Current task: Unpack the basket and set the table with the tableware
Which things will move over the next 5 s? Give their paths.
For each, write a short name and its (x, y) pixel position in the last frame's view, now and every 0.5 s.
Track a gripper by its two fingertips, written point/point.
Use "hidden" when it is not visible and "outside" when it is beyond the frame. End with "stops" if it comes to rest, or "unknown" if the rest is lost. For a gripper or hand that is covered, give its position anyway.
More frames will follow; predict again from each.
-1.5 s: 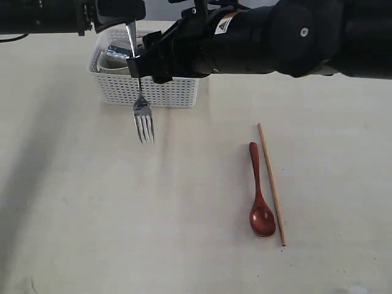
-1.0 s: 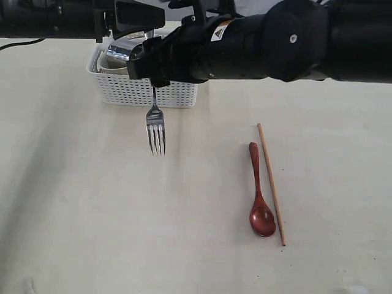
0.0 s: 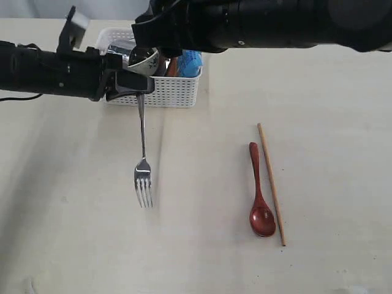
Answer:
silver fork: (143, 152) (138, 165) (133, 178) (128, 192) (130, 191) stops
robot's left gripper: (155, 80)/(155, 80) (155, 125)/(156, 125) (144, 138)/(144, 138) (143, 140)/(144, 140) (138, 140)/(153, 133) (123, 104)/(140, 102) (76, 6)/(108, 8) (109, 1)/(142, 17) outside outside outside
robot's right gripper: (136, 32)/(179, 21) (137, 30)/(181, 17) (138, 31)/(181, 16) (140, 42)/(181, 25) (141, 44)/(182, 25) (154, 6)/outside outside outside (215, 15)/outside stops

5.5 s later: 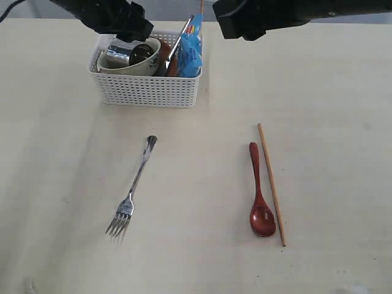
silver fork: (132, 189) (132, 189) (132, 189) (132, 189) (132, 189) (132, 189) (132, 189) (132, 189) (121, 182) stops
steel cup: (129, 54) (129, 54) (128, 55) (124, 54) (124, 47) (124, 28) (106, 33) (129, 108) (159, 106) (148, 100) (148, 100)
white patterned bowl: (130, 60) (130, 60) (129, 60) (130, 59) (138, 59) (139, 59) (139, 59) (139, 59) (139, 59) (139, 53) (138, 52)
robot's left gripper: (115, 23)/(145, 37) (115, 32)/(142, 49) (115, 38)/(141, 57) (117, 32)/(130, 41) (114, 41)/(116, 43) (107, 10)/(109, 11) (83, 13)/(86, 13) (111, 98)/(113, 98) (142, 98)/(144, 98) (131, 89)/(133, 89) (123, 88)/(142, 92)

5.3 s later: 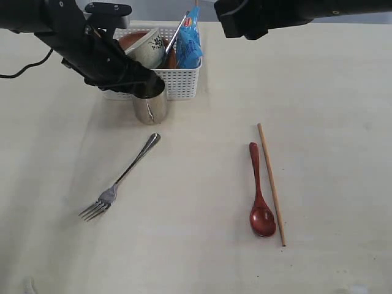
silver fork: (119, 180) (119, 180) (119, 180) (119, 180) (119, 180) (124, 184) (135, 190) (139, 192) stops
robot's left gripper: (121, 88)/(144, 93) (104, 119)/(113, 122) (106, 164)/(106, 164) (99, 177)/(99, 177) (103, 174)/(103, 174) (111, 187)/(111, 187) (129, 205)/(129, 205) (133, 205)/(133, 205) (132, 199)/(132, 199) (96, 110)/(96, 110) (103, 73)/(103, 73)
robot's right gripper: (216, 13)/outside (216, 13)/outside (216, 13)/outside (216, 14)/outside (216, 14)/outside (215, 14)/outside (215, 13)/outside (215, 13)/outside (216, 13)/outside outside outside

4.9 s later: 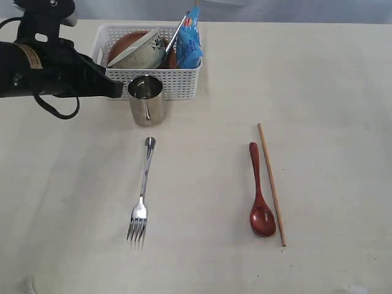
robot's left gripper: (103, 75)/(103, 75) outside outside outside outside outside outside outside outside outside (146, 16)/(156, 20)
robot's right gripper: outside outside (259, 11)/(281, 8) (260, 26)/(282, 21) (259, 27)/(280, 22) (258, 20)/(279, 13) outside outside outside (225, 6)/(234, 11) (216, 8)/(226, 13)

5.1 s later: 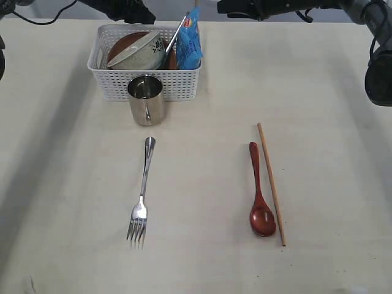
silver fork: (142, 192) (141, 197) (141, 200) stops
steel cup: (146, 100) (145, 115) (145, 117) stops
white patterned bowl: (138, 54) (137, 67) stops
white plastic basket: (146, 64) (146, 77) (146, 78) stops
wooden chopstick: (195, 39) (198, 49) (198, 50) (198, 50) (198, 50) (198, 51) (198, 49) (206, 19) (257, 2) (289, 15) (305, 106)
blue snack packet: (189, 43) (192, 56) (192, 58) stops
brown plate: (142, 58) (143, 70) stops
silver knife: (170, 47) (172, 59) (172, 61) stops
robot's left gripper: (147, 19)/(157, 22) (156, 34)/(163, 37) (157, 36)/(164, 39) (157, 36)/(164, 39) (157, 36)/(164, 39) (163, 36)/(170, 40) (164, 36)/(171, 40) (164, 36)/(170, 40) (152, 21)/(159, 24) outside (193, 1)/(193, 1)
robot's right gripper: (216, 8)/(226, 13) (204, 8)/(214, 12) (206, 8)/(213, 12) (207, 10)/(216, 14) (195, 13)/(206, 15) (195, 18)/(205, 20) (195, 15)/(196, 16) outside outside outside (298, 103)/(301, 103)

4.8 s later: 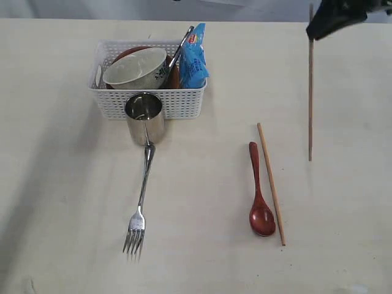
white patterned bowl: (136, 70) (136, 70) (136, 70) (136, 70) (136, 70) (136, 70) (136, 70) (133, 65) (157, 79) (203, 126) (212, 151)
wooden chopstick: (311, 83) (297, 142) (293, 174) (289, 186) (286, 190) stops
silver knife: (173, 62) (173, 62) (173, 62) (173, 62) (173, 62) (173, 62) (173, 62) (170, 65) (165, 69) hidden (162, 68)
robot's left gripper: outside outside (174, 13)/(174, 13) (150, 8)/(150, 8) (153, 1)/(153, 1) (147, 11)/(147, 11) (129, 40)/(146, 56) (141, 65)/(156, 80) (155, 53)/(156, 54) (204, 170)/(204, 173) (213, 188)/(214, 190)
robot's right gripper: (307, 28)/(310, 29) (293, 126)/(296, 126) (288, 121)/(291, 122) (281, 134)/(284, 135) (278, 146)/(280, 146) (267, 129)/(290, 130) (268, 38)/(292, 38) (267, 31)/(292, 30) (268, 31)/(292, 29) outside outside

